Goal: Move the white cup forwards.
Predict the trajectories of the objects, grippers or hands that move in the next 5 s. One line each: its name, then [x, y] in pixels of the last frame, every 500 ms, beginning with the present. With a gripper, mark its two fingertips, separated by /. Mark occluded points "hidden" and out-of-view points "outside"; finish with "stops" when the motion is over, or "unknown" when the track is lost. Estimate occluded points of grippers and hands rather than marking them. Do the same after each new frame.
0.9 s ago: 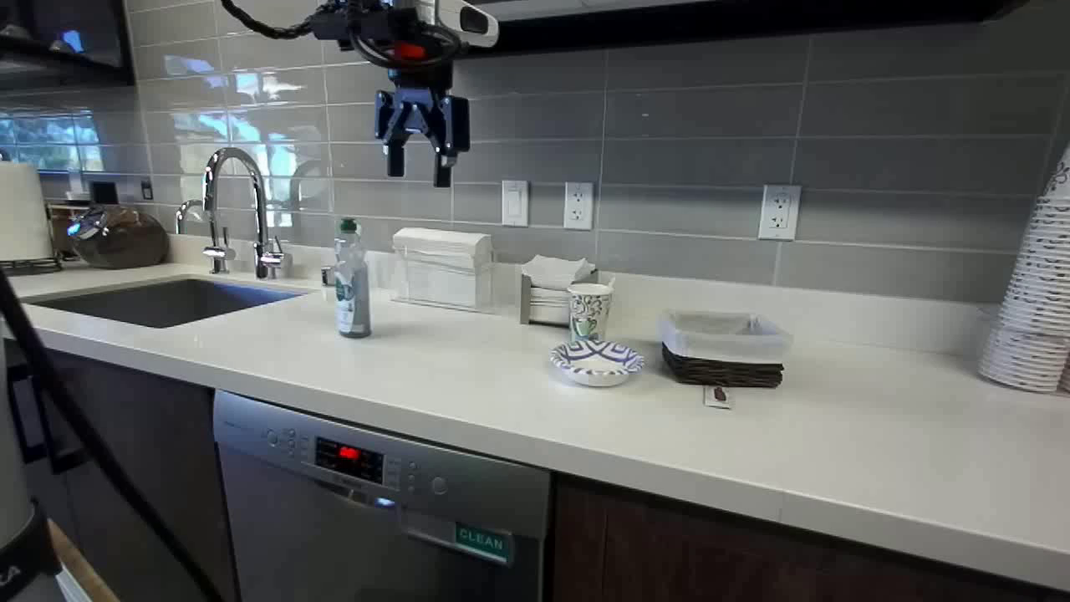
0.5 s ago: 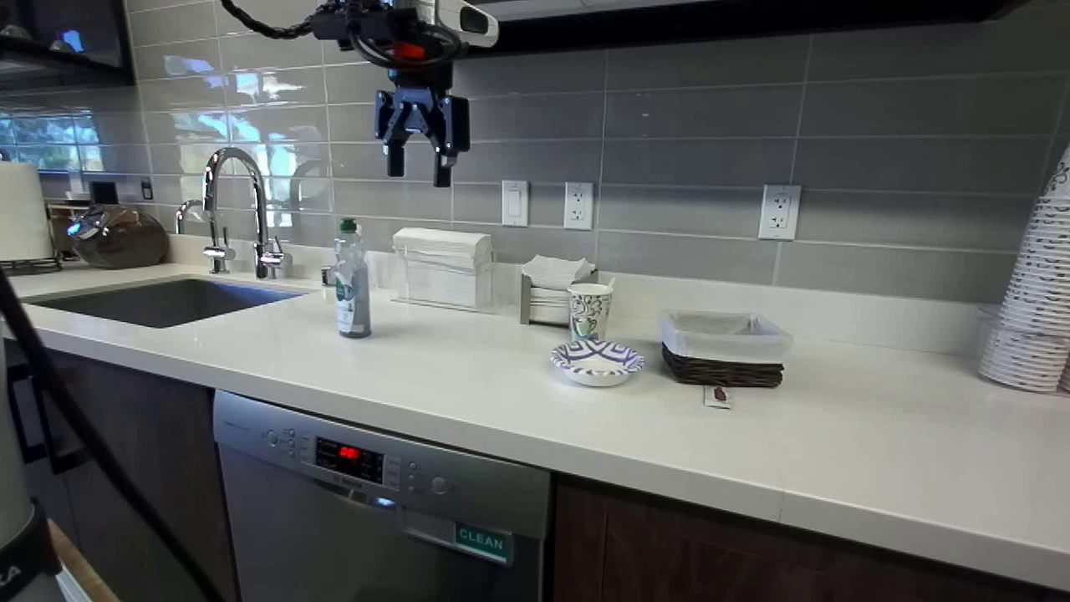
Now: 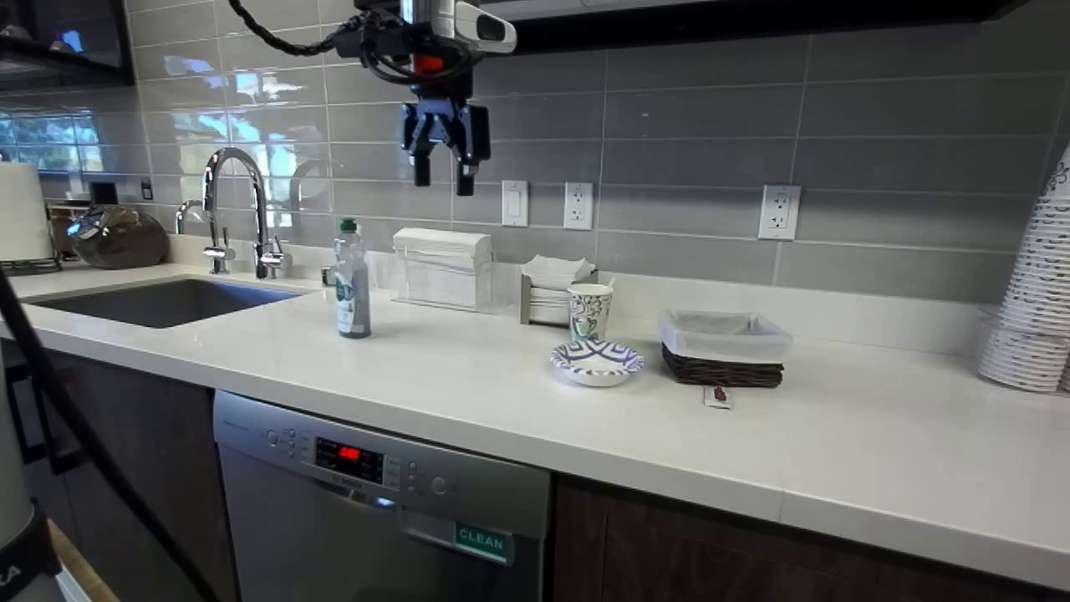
white patterned paper cup: [588, 313] [588, 313] [588, 313] [588, 313] [588, 313] [588, 313] [588, 313] [589, 312] [586, 305] [568, 287] [554, 276]
gripper: [467, 195]/[426, 187] [556, 234]/[520, 226] [595, 254]/[564, 244] [606, 271]/[580, 258] [610, 278]/[585, 263] [617, 299]/[596, 283] [615, 301]/[602, 290] [611, 301]/[603, 294] [608, 295]/[607, 294] [585, 265]/[584, 264] [571, 254]/[570, 253]

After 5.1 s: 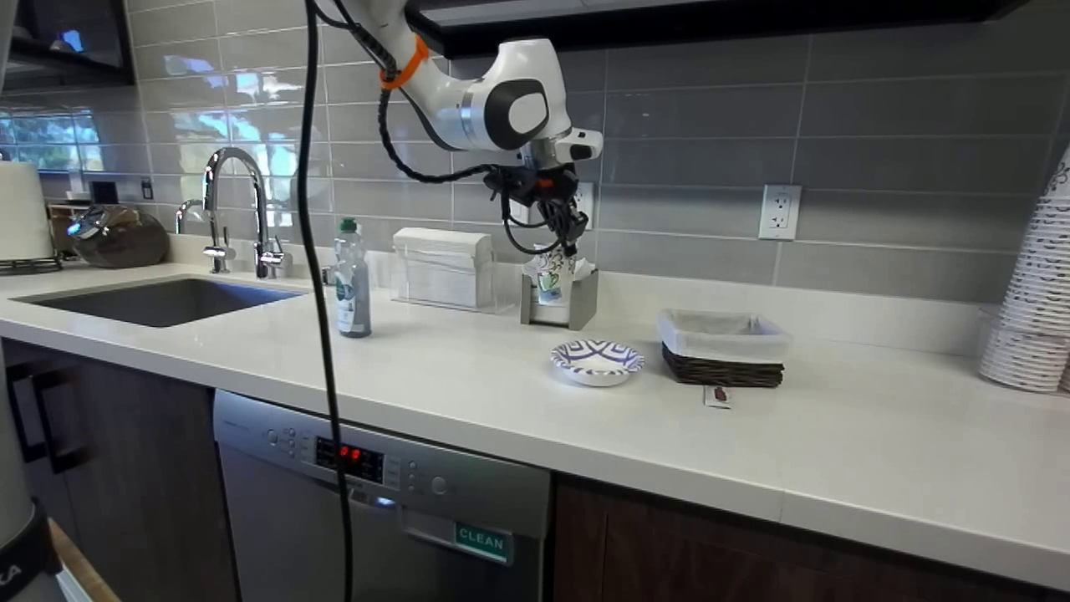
white patterned paper cup: [553, 276] [505, 267] [462, 275] [449, 294] [451, 317] [460, 325] [463, 327] stops
gripper: [571, 254]/[570, 254] [523, 246]/[522, 245] [479, 253]/[478, 252] [466, 270]/[465, 269] [461, 293]/[460, 293] [467, 299]/[467, 298] [468, 302]/[468, 301] [467, 312]/[466, 297] [458, 293]/[452, 265] [409, 264]/[402, 242] [410, 228]/[397, 219]

